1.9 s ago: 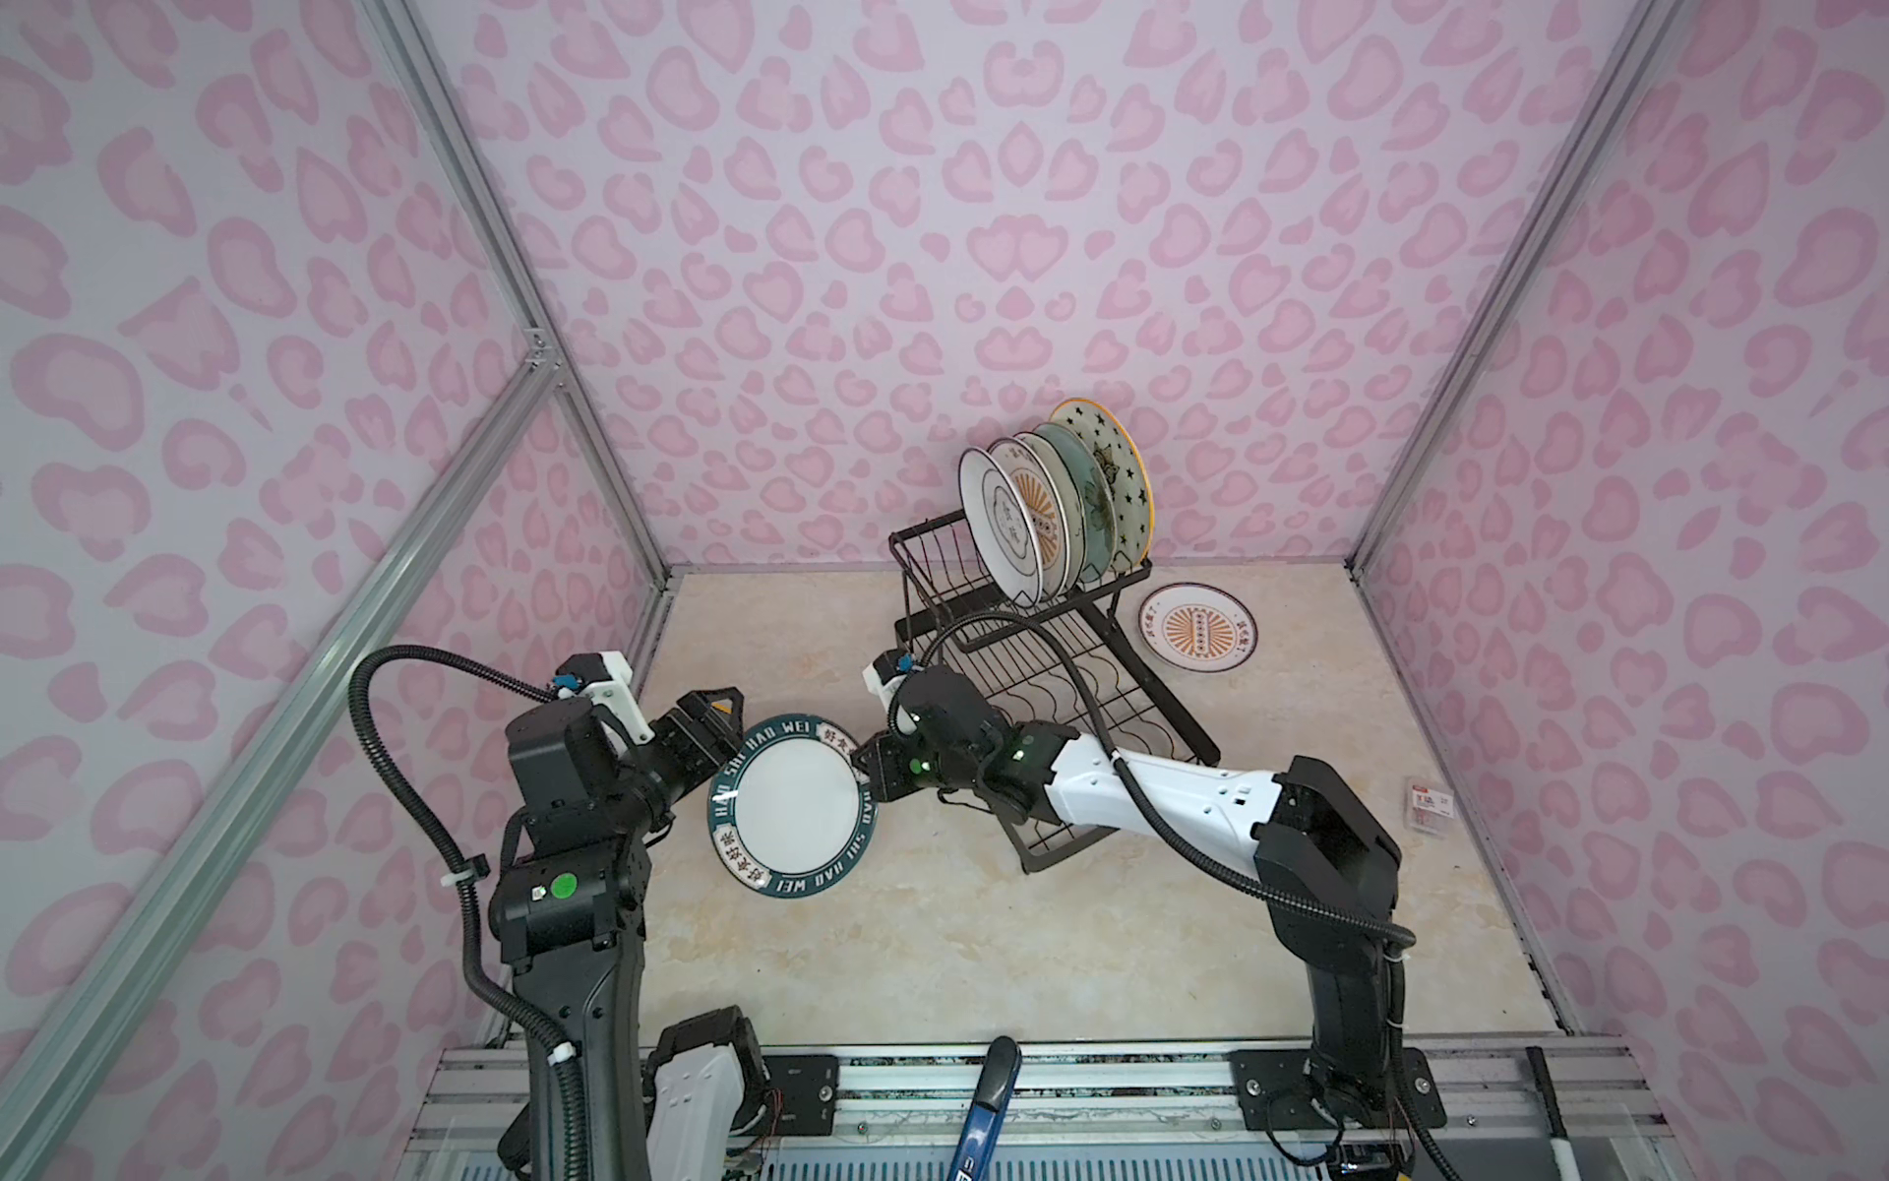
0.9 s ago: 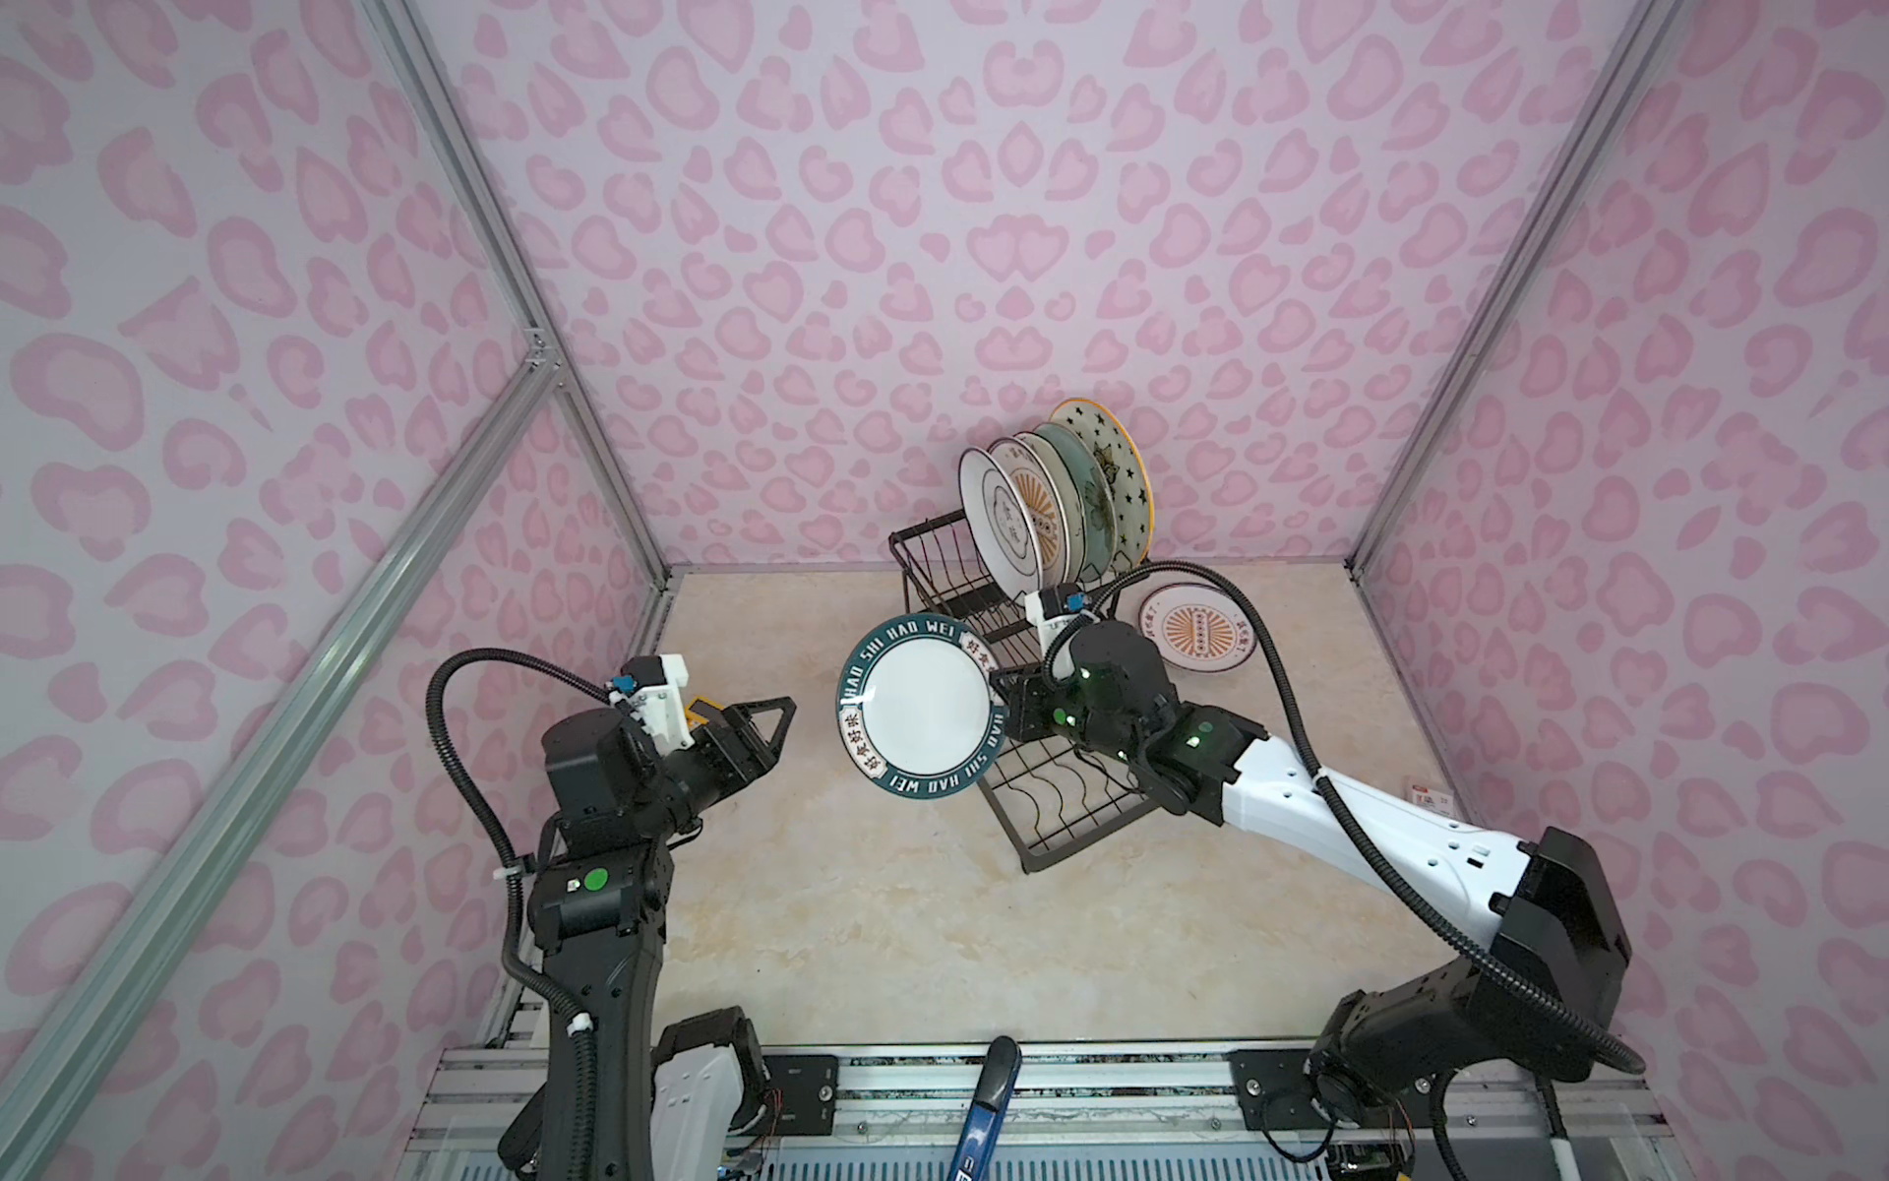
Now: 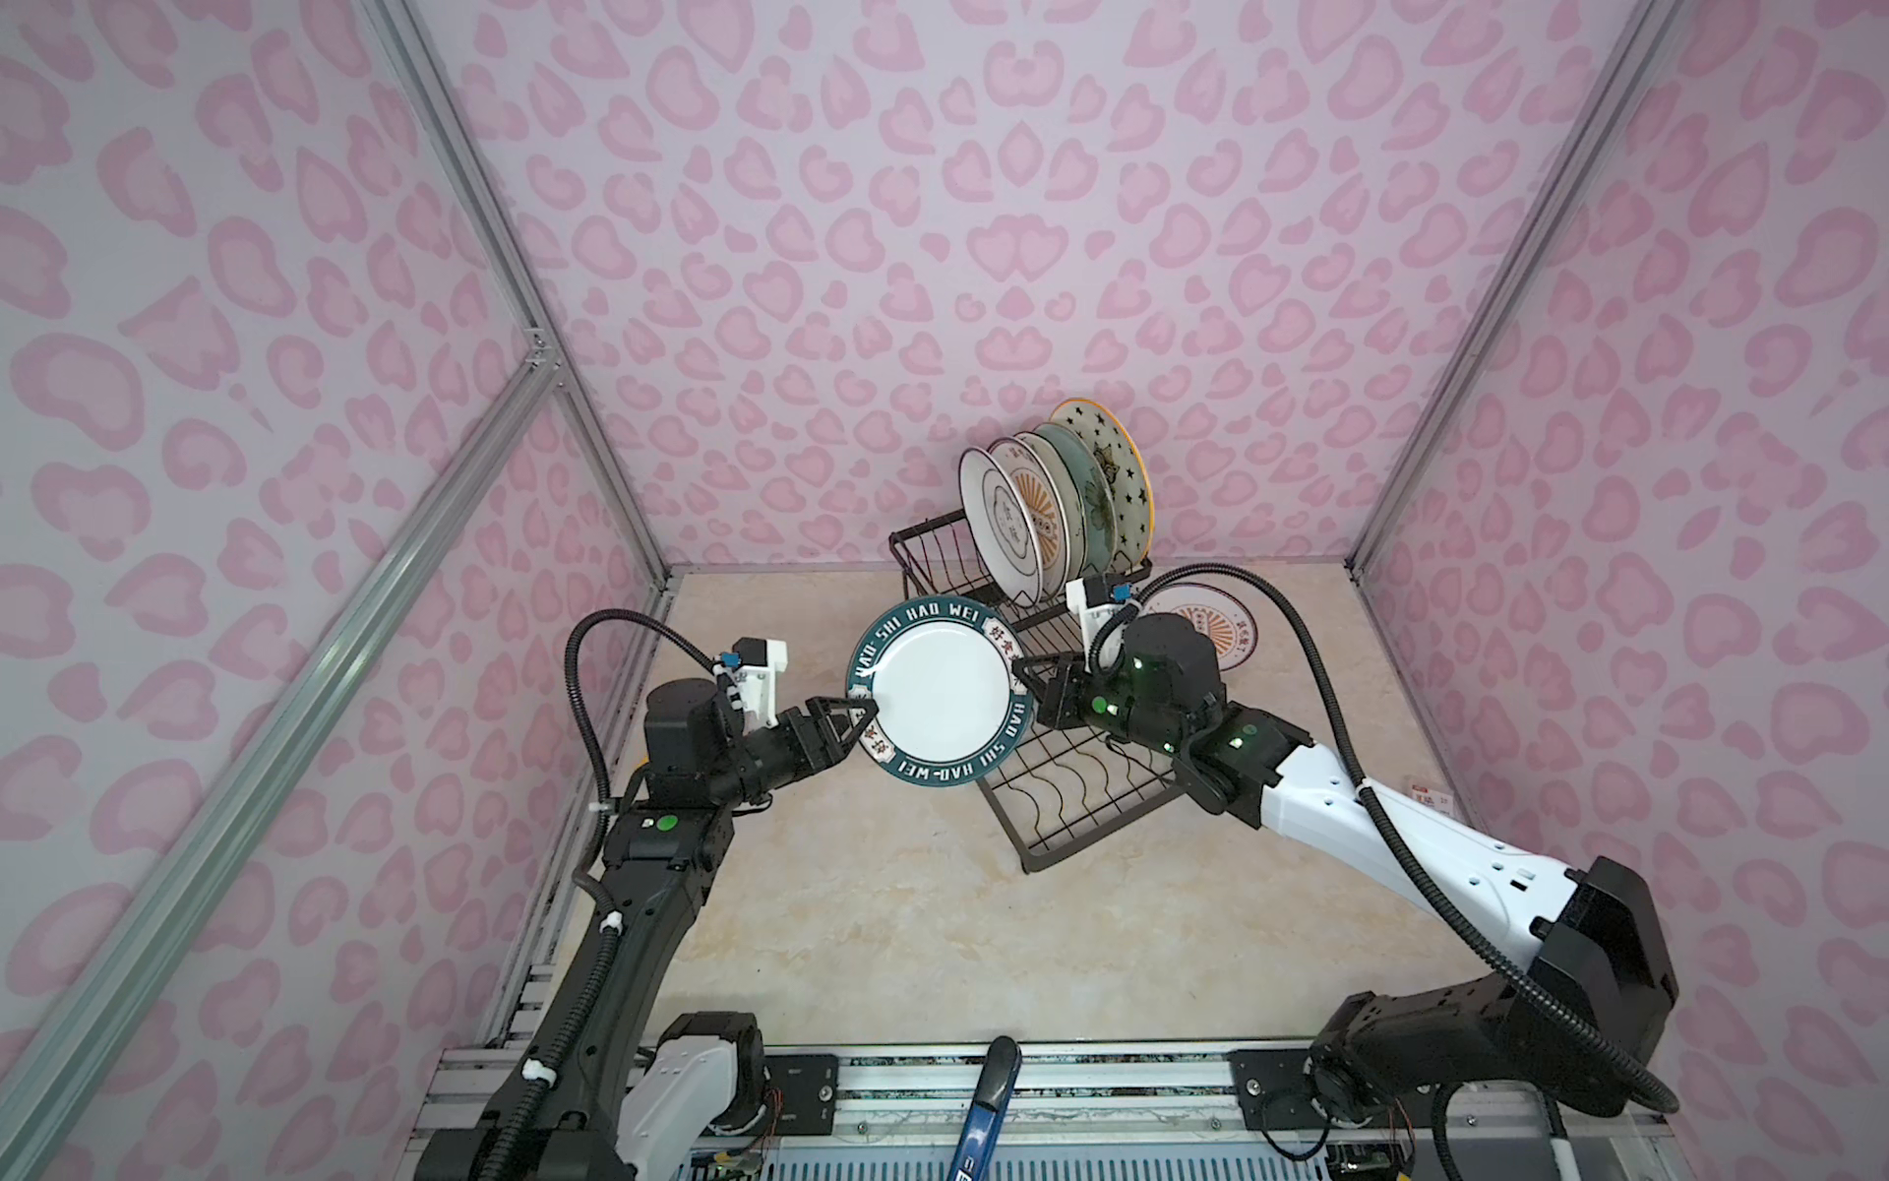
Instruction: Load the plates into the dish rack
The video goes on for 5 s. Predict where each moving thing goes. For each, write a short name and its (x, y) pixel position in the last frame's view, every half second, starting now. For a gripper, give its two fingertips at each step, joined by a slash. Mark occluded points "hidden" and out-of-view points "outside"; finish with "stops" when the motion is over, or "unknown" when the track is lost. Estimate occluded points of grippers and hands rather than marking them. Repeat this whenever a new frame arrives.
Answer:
white plate with dark green lettered rim: (941, 691) (925, 687) (915, 681) (910, 674) (906, 668) (894, 682) (923, 636) (956, 596) (981, 547) (975, 482) (965, 477)
robot's left gripper: (849, 720)/(876, 707) (858, 700)/(873, 693) (859, 689)/(861, 687) (855, 682)/(857, 681) (850, 679)/(853, 678) (843, 681)/(858, 676) (835, 686)/(868, 679) (834, 686)/(869, 682) (835, 689)/(870, 686) (830, 697)/(869, 691) (830, 706)/(870, 699)
robot's right gripper: (1016, 664)/(1018, 664) (1004, 662)/(1006, 662) (995, 658)/(996, 658) (975, 656)/(985, 656) (959, 663)/(963, 663) (955, 663)/(958, 663) (980, 621)/(982, 620) (1015, 582)/(1018, 582) (1052, 531)/(1055, 529) (1033, 462)/(1037, 460) (1016, 466)/(1021, 464)

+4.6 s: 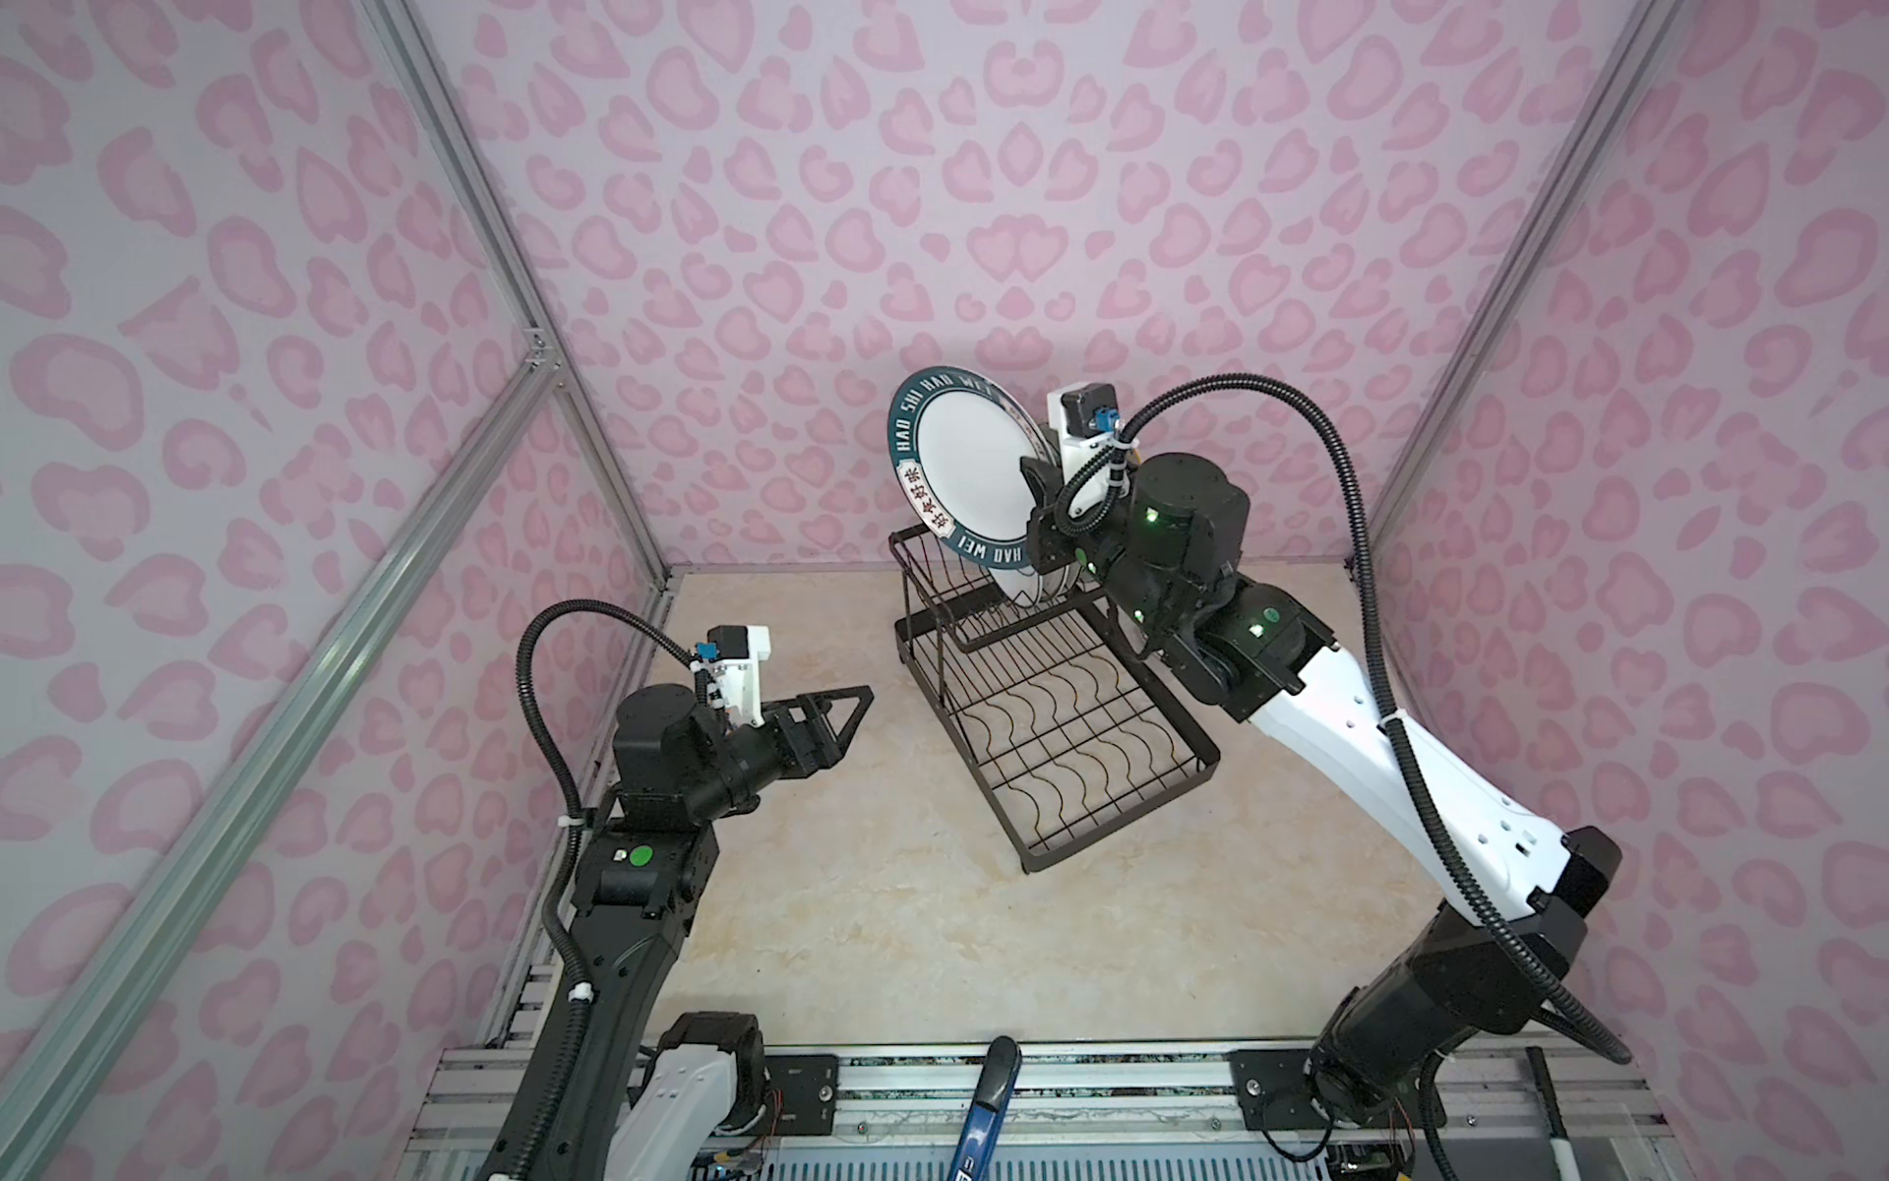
white plate with dark green lettered rim: (974, 469) (962, 478) (944, 490) (953, 505) (956, 516) (962, 525) (967, 531) (972, 533) (982, 531) stops
robot's right gripper: (1026, 461)/(1031, 459) (1011, 468)/(1016, 466) (987, 483)/(991, 481) (991, 498)/(995, 496) (995, 504)/(999, 502) (999, 514)/(1004, 512) (1006, 518)/(1010, 517) (1007, 526)/(1011, 525) (1011, 518)/(1024, 513) (1024, 509)/(1043, 503) (1067, 506)/(1115, 496)

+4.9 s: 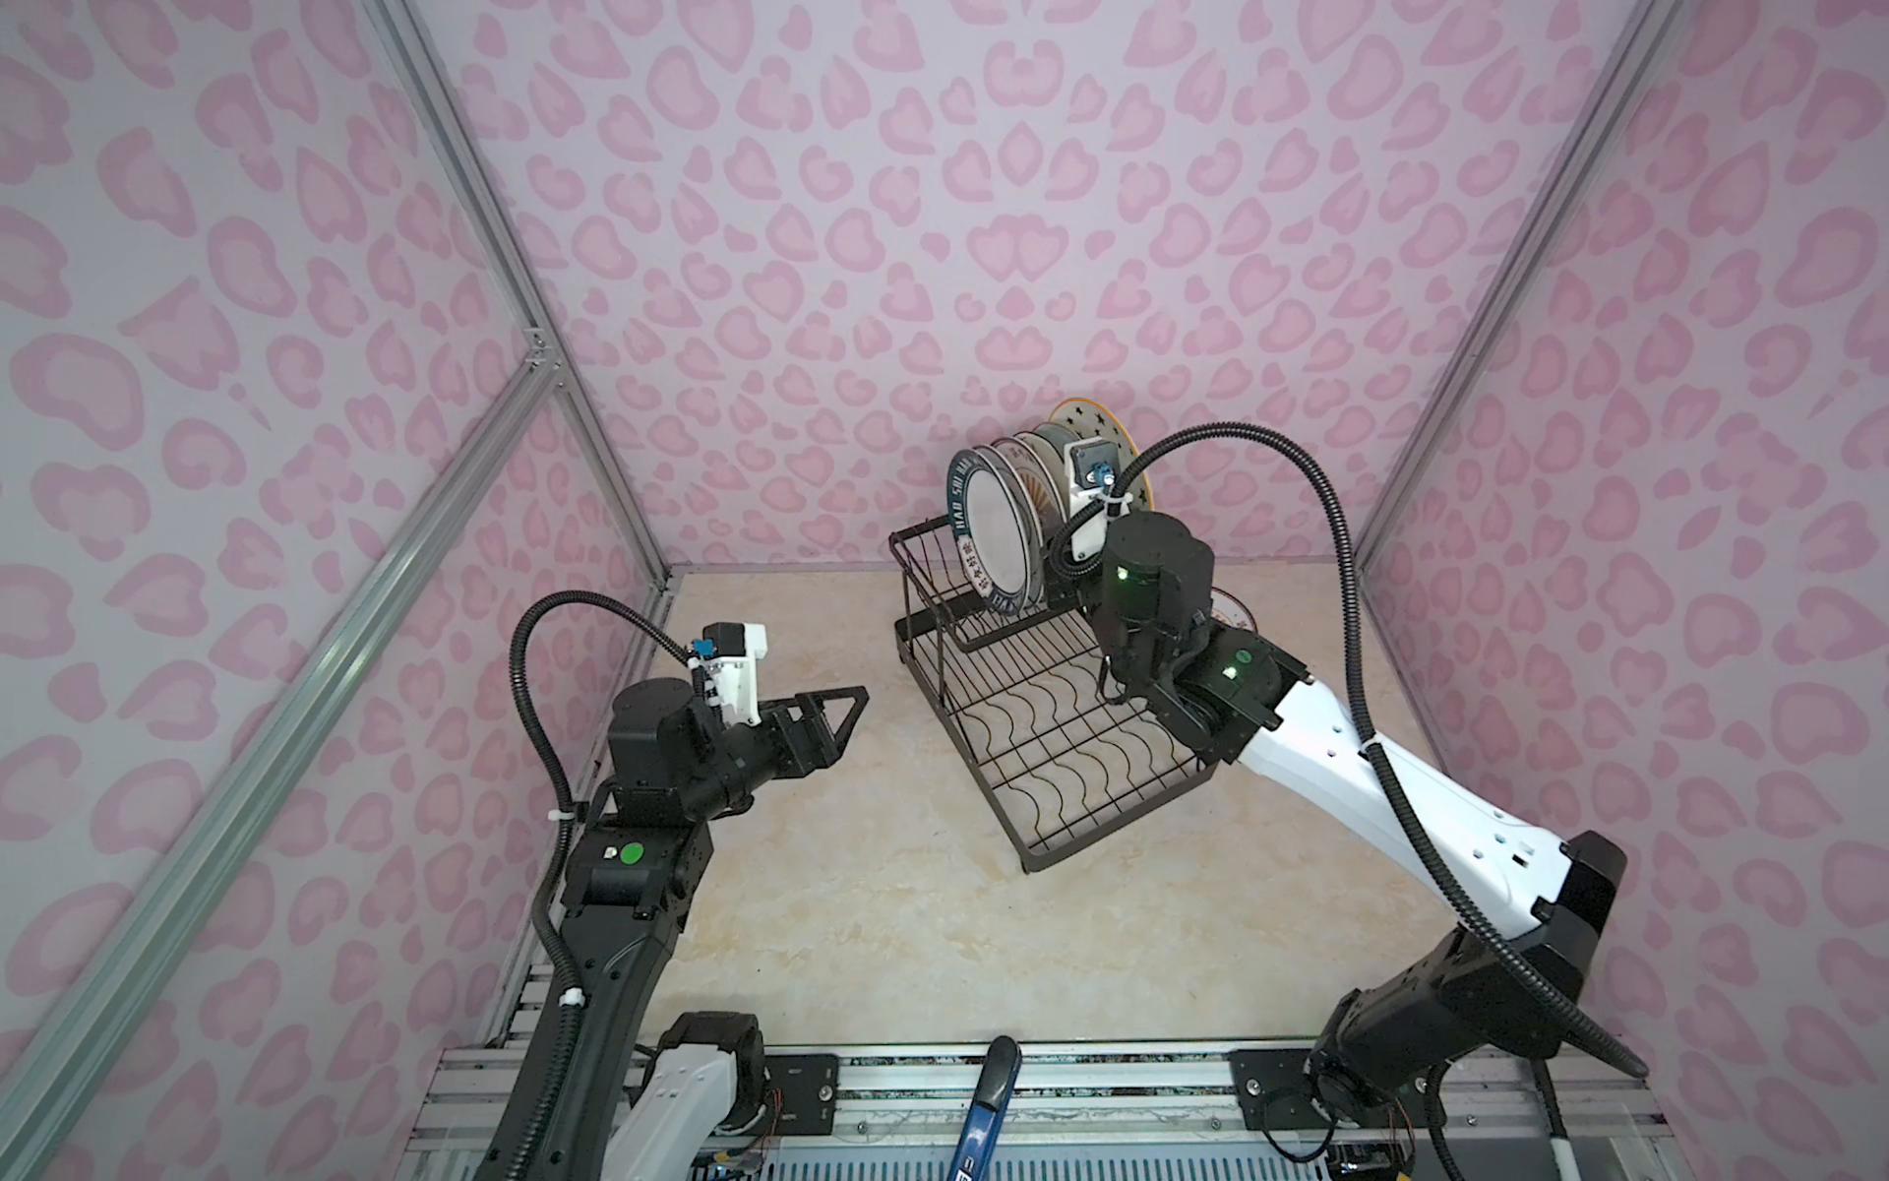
robot's left gripper: (818, 700)/(864, 693) (834, 710)/(875, 699) (884, 735)/(930, 727) (910, 745)/(958, 741) (918, 766)/(966, 761) stops
robot's right gripper: (1052, 508)/(1093, 498) (1154, 517)/(1217, 514) (1232, 599)/(1279, 611) (1254, 638)/(1289, 659) (1246, 661)/(1272, 681) (1223, 656)/(1244, 678) (1224, 657)/(1240, 678) (1224, 650)/(1234, 668) (1224, 651)/(1228, 661) (1228, 658)/(1229, 661) (1246, 662)/(1246, 663)

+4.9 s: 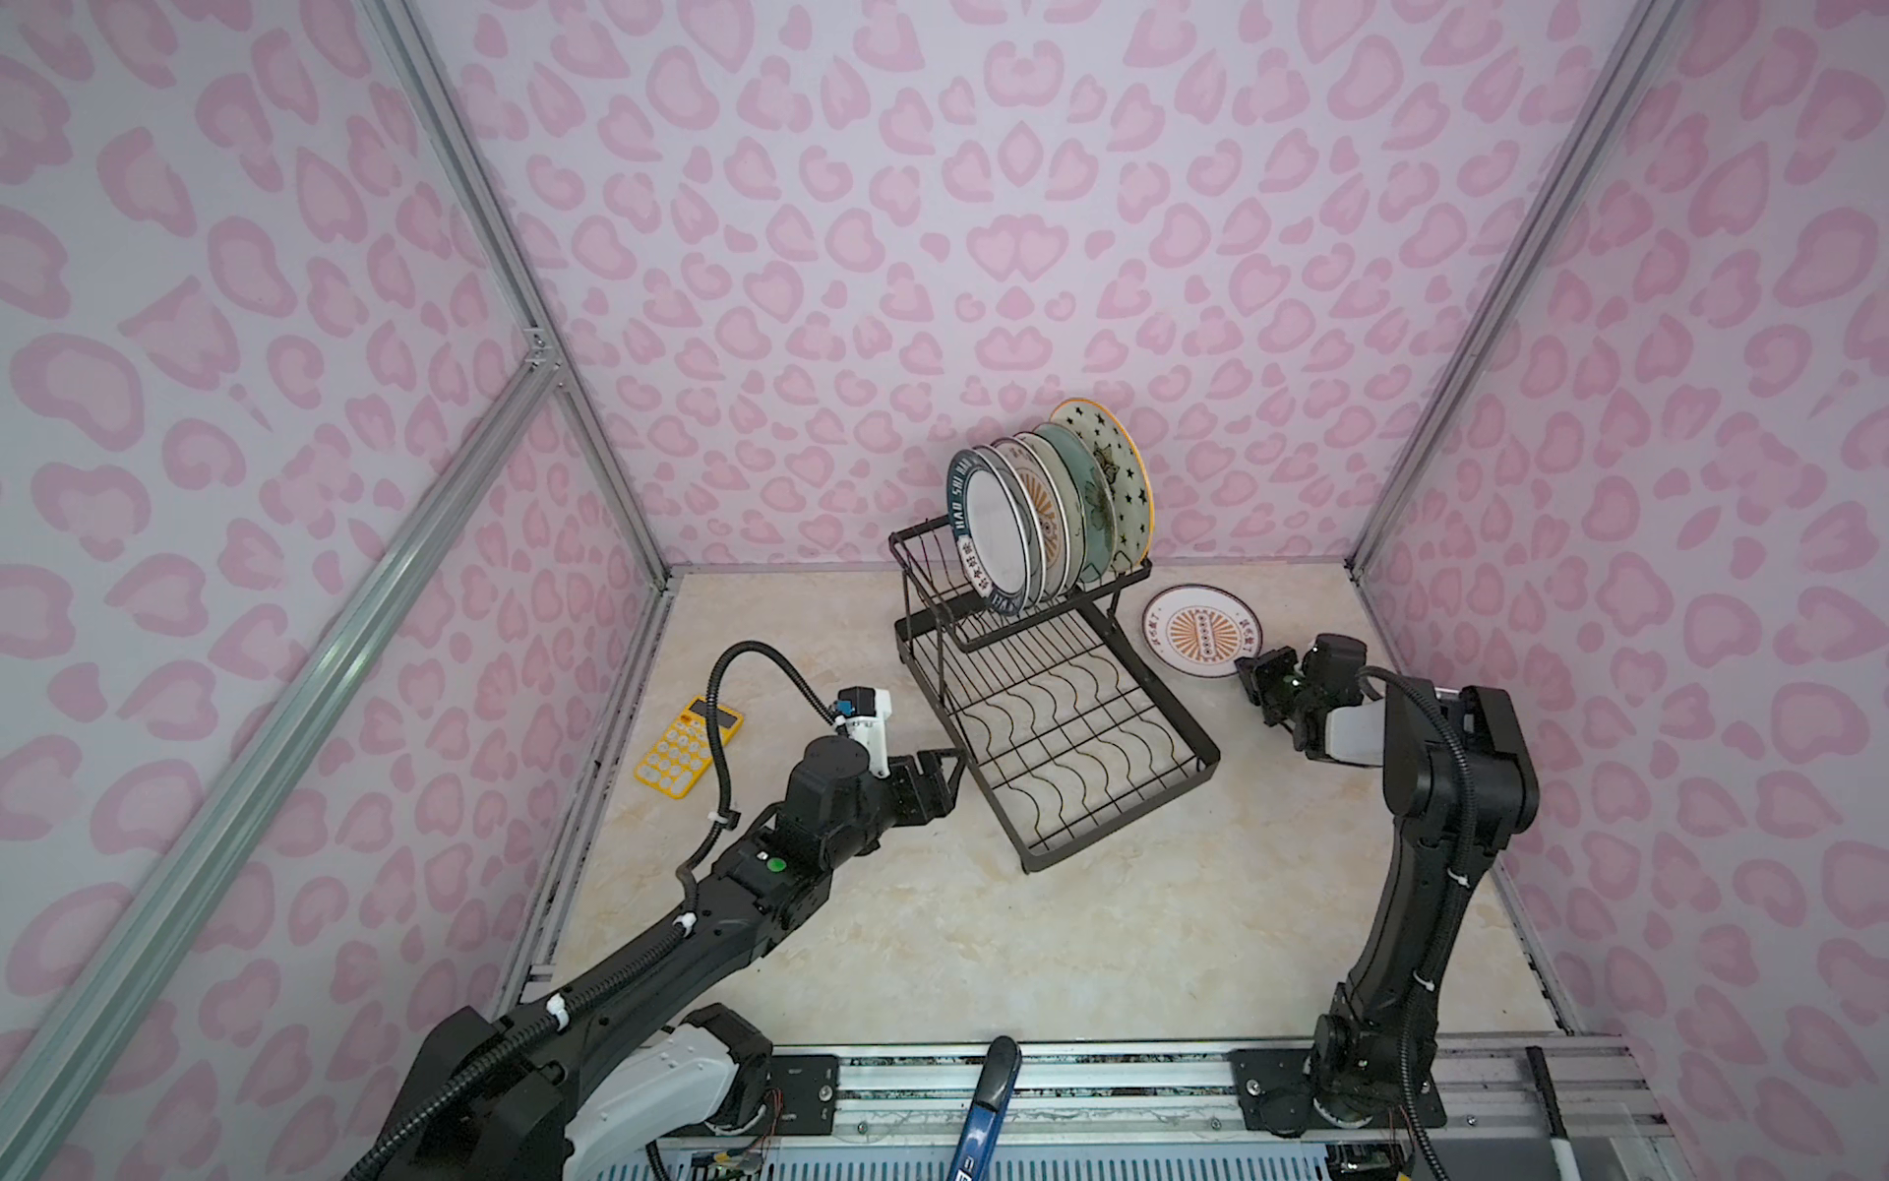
white plate with orange sunburst: (1201, 629) (1237, 614) (1243, 638) (1248, 661) (1170, 689) (1085, 718) (1033, 733) (1033, 728) (1033, 723) (1021, 718) (1001, 703)
robot's left gripper: (916, 760)/(965, 754) (918, 761)/(966, 755) (917, 748)/(968, 743) (928, 745)/(978, 741) (960, 741)/(1005, 739) (975, 743)/(1015, 741) (983, 742)/(1008, 740) (998, 734)/(1001, 733) (997, 732)/(1001, 732) (981, 722)/(985, 722) (959, 714)/(963, 714)
robot's right gripper: (1240, 662)/(1240, 663) (1277, 646)/(1277, 648) (1301, 663)/(1301, 664) (1301, 690)/(1302, 692) (1203, 717)/(1204, 718) (1116, 725)/(1116, 725) (1091, 727)/(1092, 727) (1091, 723)/(1092, 723) (1089, 727)/(1092, 727) (1066, 757)/(1075, 757) (1026, 726)/(1029, 726)

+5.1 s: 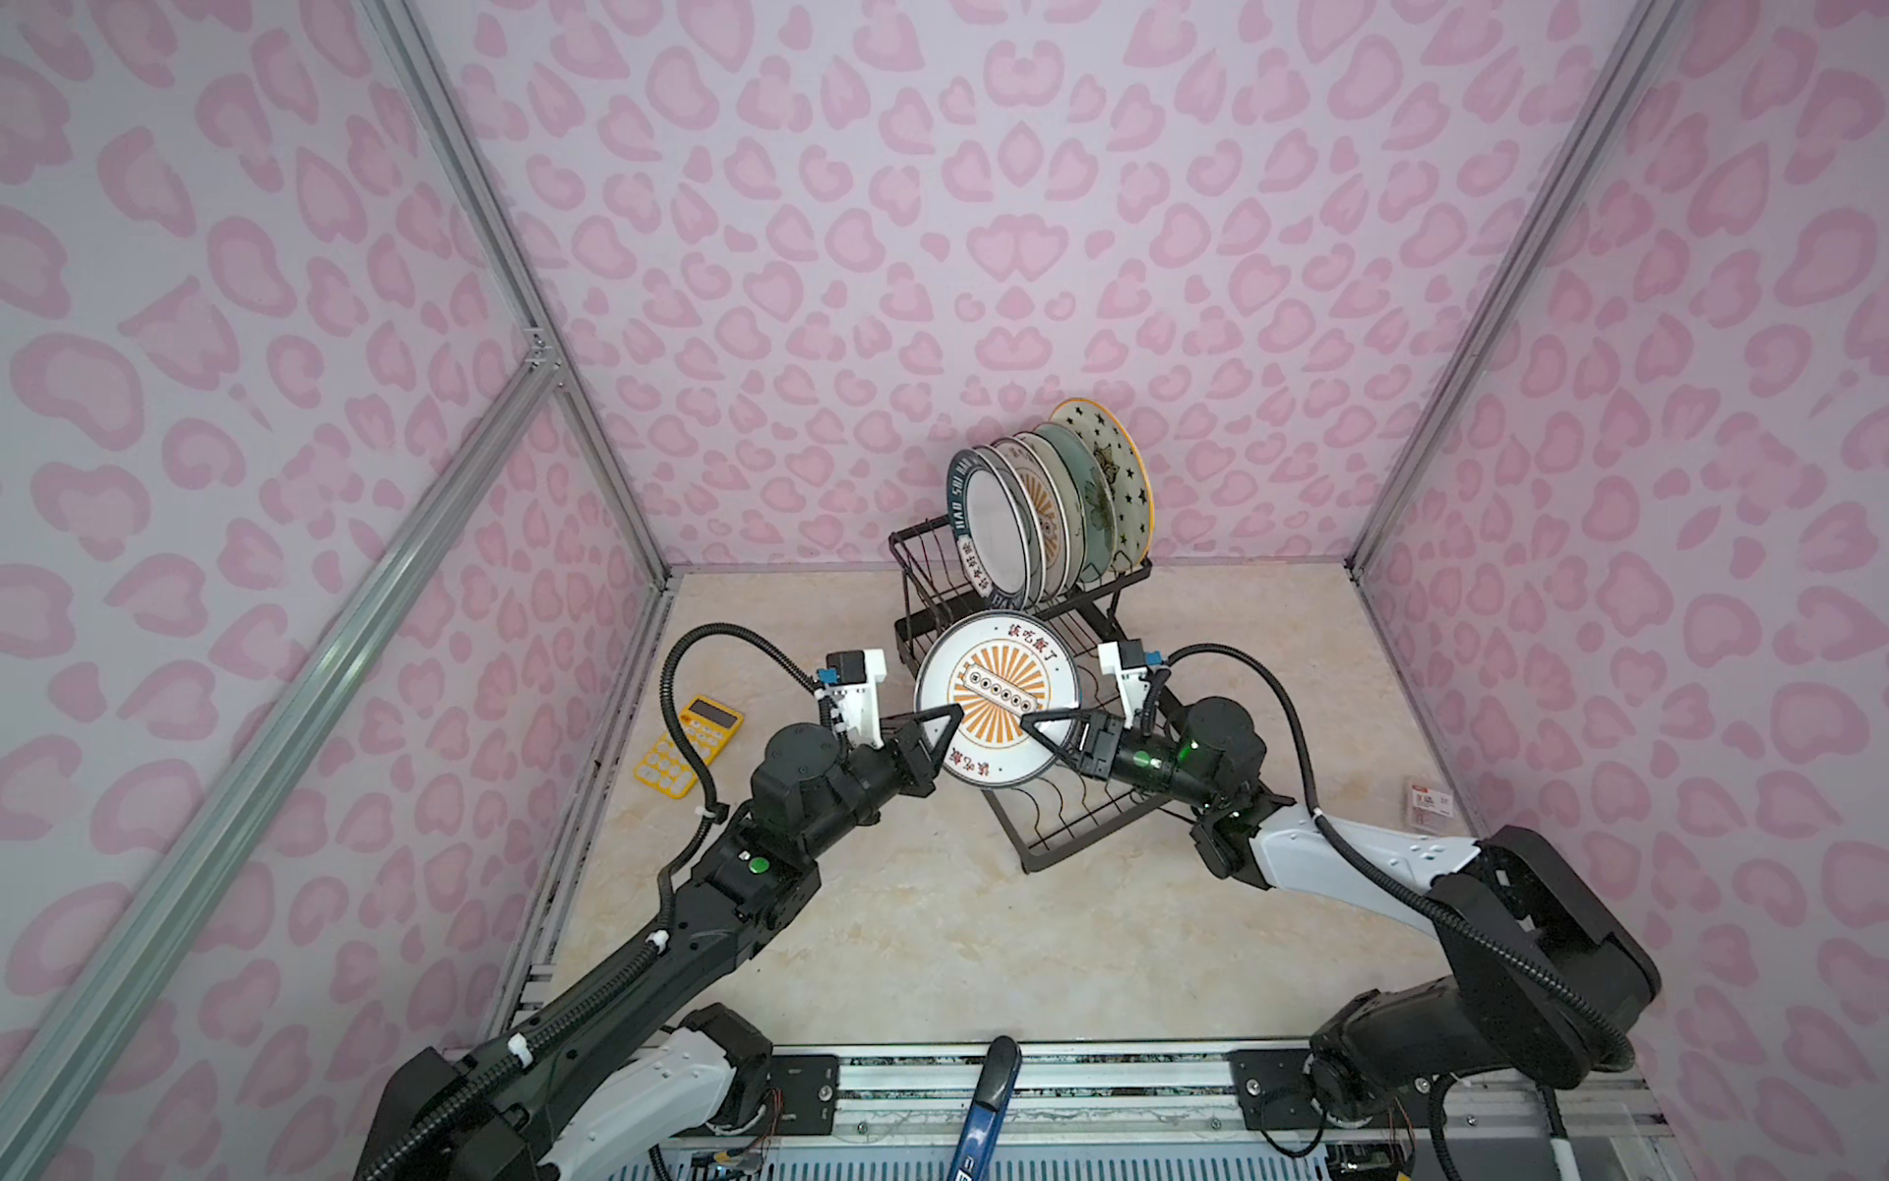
white plate with orange sunburst: (998, 700) (992, 685) (995, 669) (1003, 659) (1008, 605) (995, 548) (965, 509) (941, 517) (939, 533) stops
robot's left gripper: (958, 711)/(962, 711) (955, 702)/(960, 702) (955, 692)/(960, 691) (941, 712)/(970, 712) (911, 715)/(945, 715) (887, 716)/(922, 715) (878, 718)/(913, 717) stops
robot's right gripper: (1022, 721)/(1025, 722) (1016, 704)/(1018, 705) (1021, 690)/(1021, 691) (1033, 677)/(1034, 677) (1047, 615)/(1049, 614) (1037, 563)/(1041, 561) (996, 518)/(1001, 516) (973, 526)/(977, 524) (972, 533)/(975, 531) (961, 543)/(965, 542) (980, 540)/(984, 539)

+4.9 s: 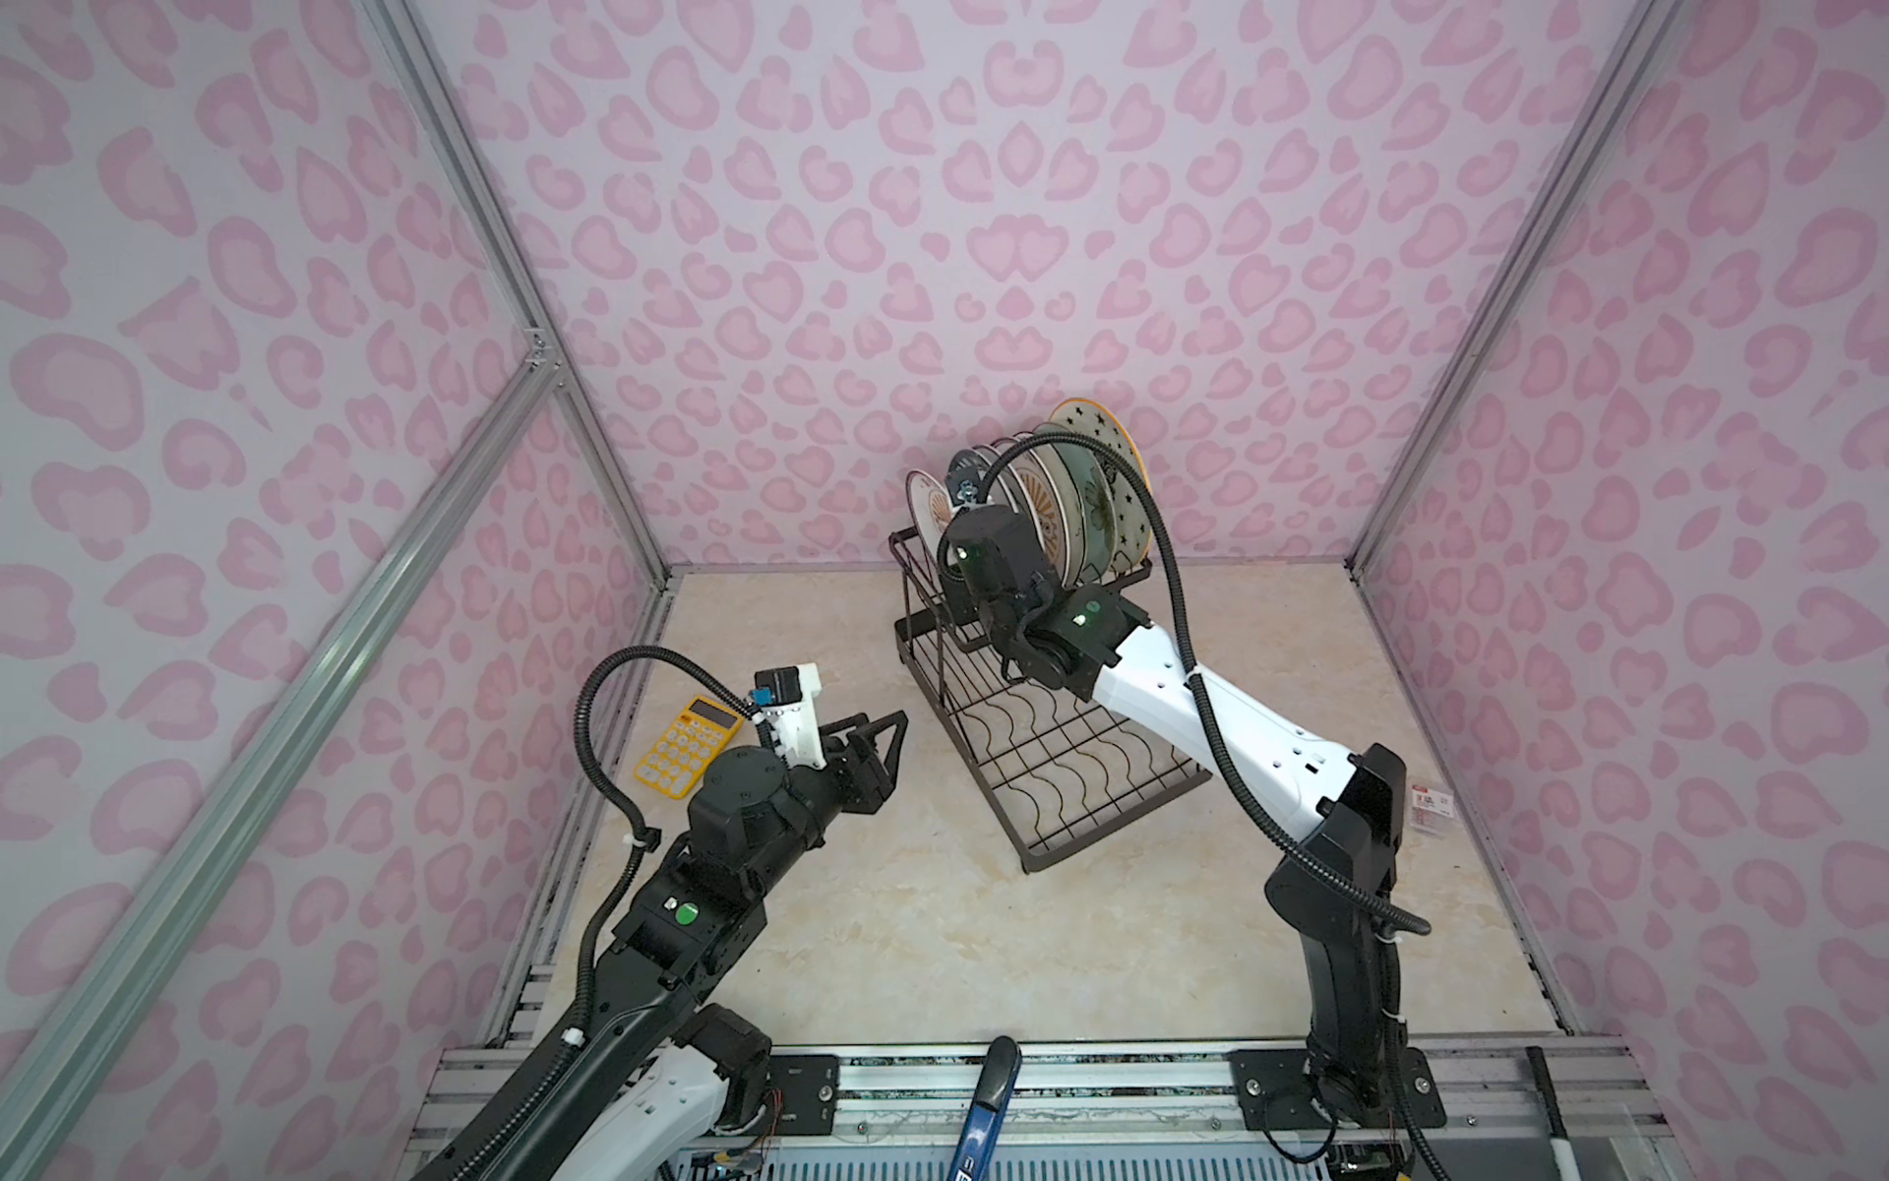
robot's left gripper: (867, 716)/(903, 715) (869, 717)/(905, 716) (865, 719)/(901, 717) (863, 719)/(899, 717) (862, 722)/(898, 720) (861, 722)/(898, 720) (862, 704)/(905, 702) (854, 668)/(913, 670) (840, 646)/(919, 650) (822, 643)/(905, 650) (764, 625)/(857, 627)
robot's right gripper: (975, 546)/(979, 545) (979, 539)/(983, 537) (974, 552)/(979, 551) (976, 557)/(980, 556) (964, 559)/(991, 551) (963, 539)/(1000, 528) (978, 542)/(1020, 529) (1057, 562)/(1114, 551) (1133, 561)/(1224, 557) (1213, 565)/(1311, 569) (1316, 588)/(1420, 606)

